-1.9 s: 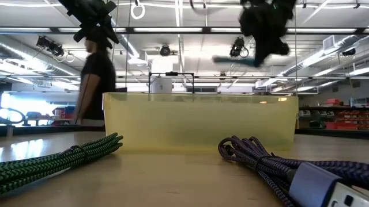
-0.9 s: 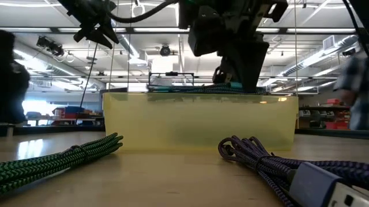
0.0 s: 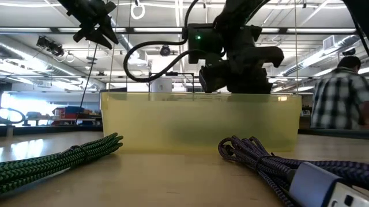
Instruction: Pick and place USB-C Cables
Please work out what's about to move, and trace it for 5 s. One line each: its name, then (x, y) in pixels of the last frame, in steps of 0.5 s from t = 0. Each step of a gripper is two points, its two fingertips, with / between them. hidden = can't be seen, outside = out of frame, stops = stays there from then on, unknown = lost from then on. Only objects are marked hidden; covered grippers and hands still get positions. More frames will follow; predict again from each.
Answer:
translucent yellow bin: (201, 123) (200, 123) (200, 123) (200, 123) (200, 123) (200, 123) (191, 123) (191, 122) (194, 122) stops
robot's left gripper: (113, 48)/(118, 44) (113, 48)/(118, 44) (111, 50)/(117, 45) (92, 61)/(99, 57) (97, 59)/(104, 55) stops
robot's right gripper: (260, 133)/(259, 134) (254, 137)/(251, 139) (231, 88)/(228, 93) (196, 69)/(197, 72) (211, 106)/(209, 108) (209, 120)/(208, 122) (207, 127)/(207, 127) (207, 127)/(207, 127) (205, 126)/(204, 126) (185, 99)/(185, 100) (210, 65)/(211, 64)

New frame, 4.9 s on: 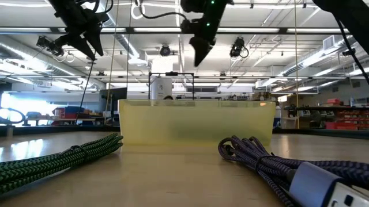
green braided cable: (56, 162) (56, 162) (56, 162) (56, 162) (56, 162) (56, 162) (56, 163) (63, 148) (112, 21) (143, 10) (160, 27)
robot's left gripper: (96, 60)/(103, 56) (79, 65)/(88, 61) (77, 50)/(87, 44) (117, 56)/(127, 48) (107, 32)/(110, 31) (43, 67)/(48, 66) (49, 147)/(89, 142) (71, 170)/(93, 169) (137, 41)/(142, 39) outside (167, 26)/(167, 25)
robot's right gripper: (195, 67)/(196, 65) (236, 68)/(236, 68) (231, 68)/(232, 68) (232, 71)/(233, 71) (228, 72)/(229, 72) (227, 71)/(227, 71) (225, 70)/(225, 71) (224, 70)/(225, 70) (224, 70)/(225, 70) (225, 70)/(225, 70) (224, 59)/(224, 59)

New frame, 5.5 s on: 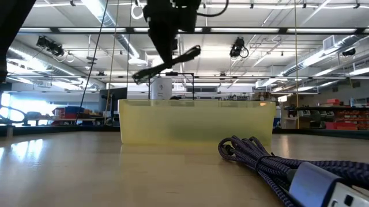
green braided cable: (167, 64) (194, 68) (199, 97) (195, 112) (200, 122) (206, 128) (207, 131) (209, 135) stops
robot's left gripper: (168, 65)/(167, 64) (198, 68)/(198, 67) (204, 99)/(204, 98) (195, 112)/(195, 111) (203, 127)/(203, 126) (209, 127)/(209, 126) (218, 116)/(220, 110) (201, 26)/(204, 21) outside outside outside

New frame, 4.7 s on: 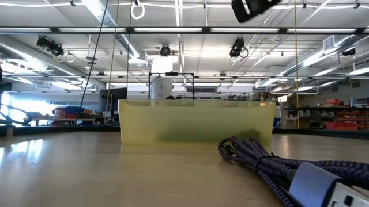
purple braided cable: (296, 172) (296, 172) (294, 174) (282, 179) (273, 165) (256, 123) (240, 81) (222, 53) (204, 80) (196, 105) (203, 120)
robot's right gripper: outside outside/(316, 21) (278, 135)/(317, 155) outside (276, 182)/(282, 186) outside (217, 16)/(217, 17) (232, 55)/(231, 56) (213, 74)/(212, 75) (221, 119)/(220, 120) (236, 132)/(235, 133)

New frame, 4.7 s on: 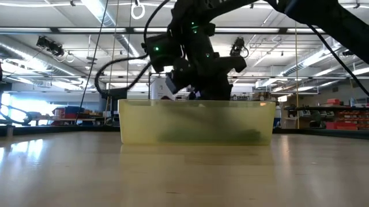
purple braided cable: (199, 113) (205, 125) (206, 128) (206, 129) (206, 130) (206, 130) (205, 130) (201, 130) (197, 130) (193, 129) (193, 129)
translucent yellow bin: (197, 122) (203, 122) (204, 122) (204, 122) (204, 122) (204, 122) (202, 122) (198, 122) (193, 122) (189, 122) (189, 122)
robot's right gripper: (223, 124)/(223, 125) (240, 134)/(238, 134) (239, 117)/(233, 121) (177, 87)/(175, 89) (188, 97)/(187, 100) (194, 117)/(192, 118) (192, 126)/(192, 126) (184, 125)/(184, 125) (183, 125)/(183, 125) (183, 125)/(183, 125) (186, 81)/(186, 82)

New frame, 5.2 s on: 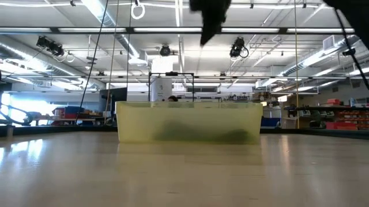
robot's left gripper: outside (80, 23)/(80, 23) (78, 23)/(78, 23) (80, 36)/(80, 36) (87, 50)/(87, 50) (81, 49)/(81, 49) (84, 52)/(83, 50) stops
robot's right gripper: (200, 49)/(201, 50) outside outside (301, 8)/(301, 8) (286, 27)/(286, 27) (288, 44)/(288, 44) (285, 65)/(284, 66) (281, 64)/(281, 65) stops

